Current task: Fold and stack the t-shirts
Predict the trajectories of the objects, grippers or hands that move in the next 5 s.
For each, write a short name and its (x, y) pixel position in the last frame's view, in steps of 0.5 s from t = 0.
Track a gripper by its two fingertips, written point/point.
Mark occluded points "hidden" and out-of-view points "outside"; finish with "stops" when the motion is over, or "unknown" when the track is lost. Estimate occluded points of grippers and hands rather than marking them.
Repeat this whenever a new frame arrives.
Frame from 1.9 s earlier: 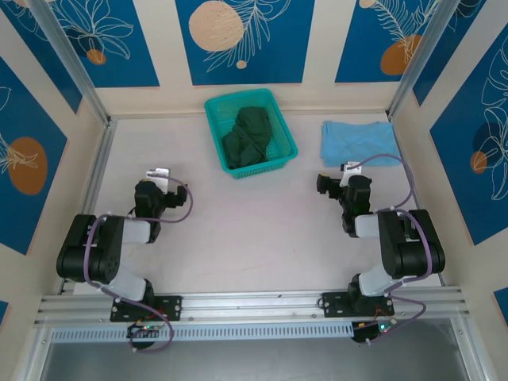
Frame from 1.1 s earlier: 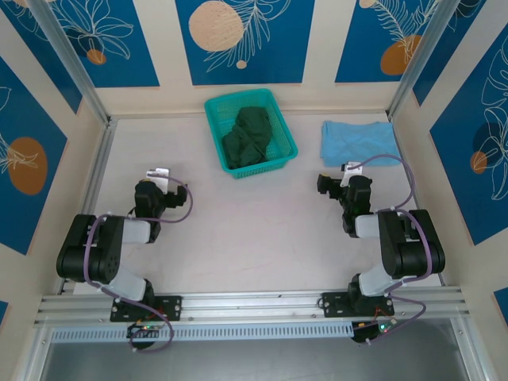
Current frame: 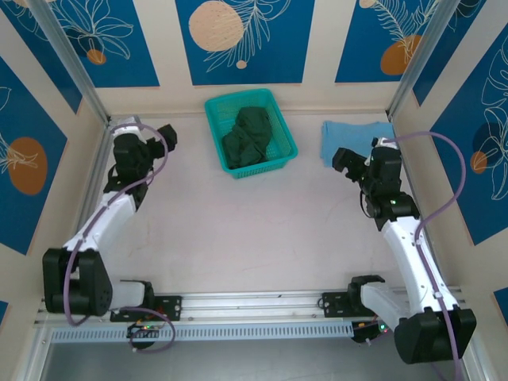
teal plastic basket: (251, 133) (236, 133) (222, 134) (206, 136) (186, 141) (183, 141) (182, 141) (180, 141) (160, 143) (149, 150) (148, 151)
dark green t-shirt: (248, 138) (234, 139) (220, 140) (206, 143) (189, 147) (187, 148) (174, 145) (159, 142) (149, 143) (163, 140) (230, 153)
robot's left gripper: (143, 139)/(168, 128) (203, 154)/(222, 145) (211, 158)/(213, 157) (158, 157)/(160, 157) (126, 152)/(149, 144) (179, 161)/(201, 158) (187, 146)/(187, 146) (133, 61)/(133, 61) (122, 55)/(122, 55) (138, 43)/(138, 43) (254, 52)/(254, 52)
robot's right gripper: (342, 153)/(370, 165) (316, 180)/(340, 193) (300, 193)/(325, 204) (285, 195)/(310, 206) (263, 196)/(289, 207) (253, 191)/(278, 202) (233, 173)/(255, 185) (215, 159)/(226, 165) (194, 163)/(195, 164) (180, 160)/(196, 167) (277, 110)/(297, 126)

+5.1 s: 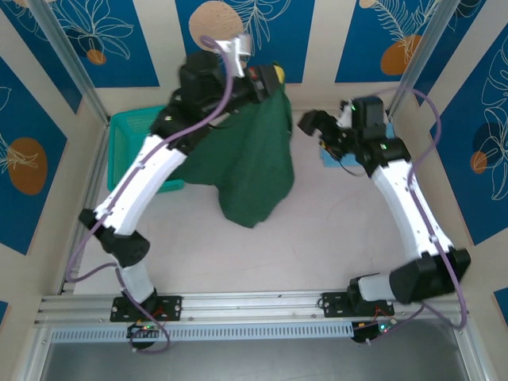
teal plastic basket: (148, 151) (148, 151) (148, 149) (143, 148) (137, 147) (130, 143) (127, 139) (127, 137) stops
dark green t-shirt: (240, 155) (260, 194) (260, 194) (258, 195) (257, 196) (255, 197) (257, 198) (260, 197) (262, 195) stops
robot's left gripper: (279, 71)/(280, 71) (195, 120)/(219, 112) (179, 141)/(199, 141) (176, 141)/(186, 142) (171, 142)/(178, 142) (169, 140)/(172, 141) (163, 136)/(166, 136) (160, 131)/(166, 132) (147, 116)/(174, 117) (221, 175)/(244, 173) (236, 240)/(253, 240)
robot's right gripper: (300, 124)/(319, 141) (306, 172)/(328, 189) (260, 219)/(285, 222) (286, 240)/(286, 240) (281, 229)/(296, 231) (240, 236)/(256, 234) (271, 242)/(272, 242) (271, 237)/(271, 237) (279, 229)/(282, 230) (294, 206)/(308, 215) (355, 203)/(363, 217)

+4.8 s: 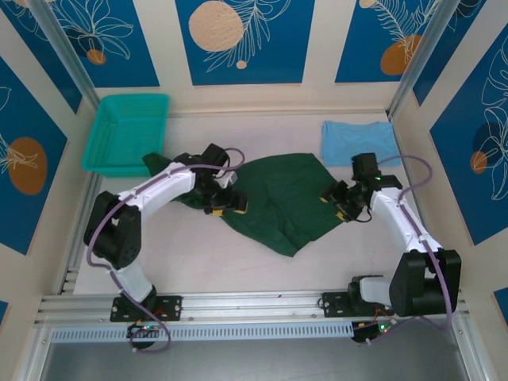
dark green t-shirt: (264, 198) (264, 198) (264, 193) (263, 172) (259, 155) (264, 176) (272, 196) (277, 198) (276, 198) (275, 194) (273, 191)
robot's left gripper: (225, 213)/(243, 212) (243, 246)/(262, 245) (267, 233)/(267, 233) (263, 163)/(263, 163) (196, 94)/(196, 94) (175, 63)/(175, 63) (228, 146)/(250, 139) (194, 143)/(219, 137) (203, 182)/(214, 181) (211, 136)/(216, 136) (193, 162)/(211, 159)
robot's right gripper: (324, 200)/(336, 212) (356, 200)/(364, 212) (357, 203)/(358, 203) (353, 131)/(353, 131) (366, 67)/(367, 67) (374, 50)/(375, 50) (378, 161)/(378, 161) (383, 194)/(384, 194) (376, 196)/(376, 196) stops

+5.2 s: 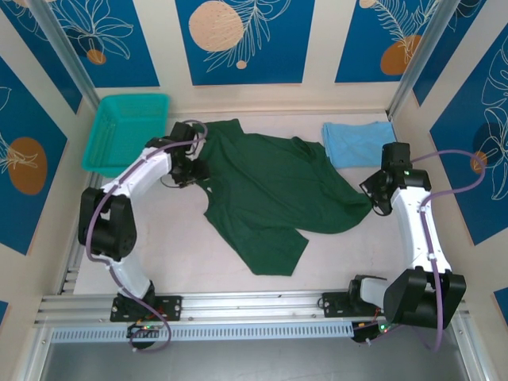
dark green t-shirt: (273, 191) (273, 191) (273, 191) (273, 191) (273, 191) (254, 197) (241, 202) stops
robot's left gripper: (192, 183)/(205, 178) (203, 198)/(209, 195) (204, 202)/(212, 197) (206, 202)/(209, 201) (206, 196)/(206, 196) (177, 214)/(177, 214) (156, 210)/(165, 208) (190, 177)/(206, 173) (202, 189)/(216, 186) (200, 184)/(214, 182) (195, 180)/(208, 178)
robot's right gripper: (374, 196)/(374, 196) (373, 195)/(373, 195) (373, 194)/(373, 194) (373, 195)/(373, 195) (373, 195)/(373, 195) (363, 207)/(363, 208) (353, 228)/(361, 238) (324, 171)/(337, 180) (272, 144)/(285, 145) (271, 144)/(282, 143) (275, 148)/(276, 148)

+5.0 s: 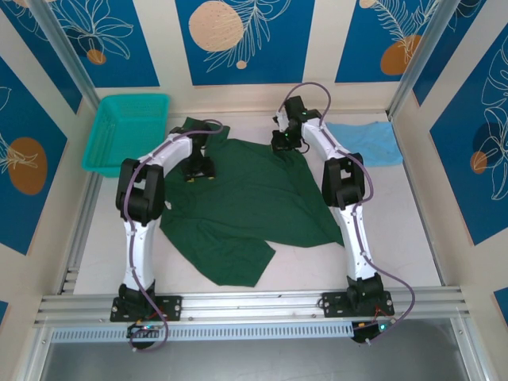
robot's left gripper: (195, 180)/(209, 178) (187, 177)/(201, 176) (184, 177)/(198, 176) (185, 173)/(206, 168) (184, 220)/(206, 215) (191, 259)/(212, 255) (198, 256)/(198, 256) (186, 253)/(186, 253) (181, 254)/(181, 254) (179, 253)/(179, 253) (163, 233)/(182, 230)
robot's right gripper: (275, 148)/(276, 148) (303, 132)/(303, 132) (326, 132)/(330, 135) (336, 140)/(349, 149) (322, 223)/(339, 231) (327, 238)/(342, 245) (339, 239)/(341, 240) (348, 230)/(348, 230) (345, 234)/(347, 236) (346, 223)/(353, 234) (318, 202)/(333, 209)

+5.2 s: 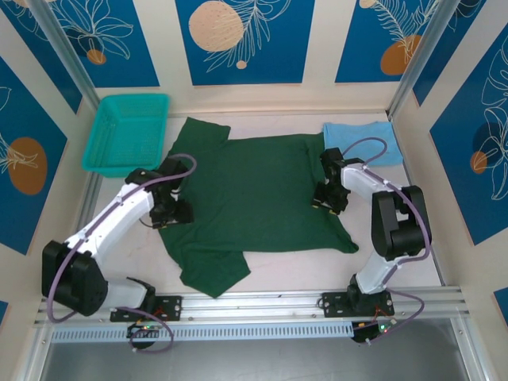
dark green t-shirt: (245, 200) (246, 200) (248, 200) (248, 200) (248, 200) (248, 200) (248, 200) (247, 193) (246, 182) stops
robot's left gripper: (167, 225)/(186, 222) (169, 228)/(181, 227) (160, 222)/(177, 219) (179, 241)/(195, 240) (189, 277)/(207, 275) (195, 282)/(214, 281) (197, 281)/(199, 281) (201, 257)/(201, 257) (198, 200)/(198, 200) (168, 175)/(183, 166) (164, 228)/(185, 215)
robot's right gripper: (318, 206)/(330, 210) (336, 204)/(339, 206) (350, 201)/(363, 211) (351, 237)/(361, 254) (348, 246)/(355, 260) (350, 249)/(352, 255) (350, 249)/(351, 252) (352, 235)/(352, 236) (348, 193)/(349, 194) (343, 161)/(354, 172) (338, 211)/(350, 225)

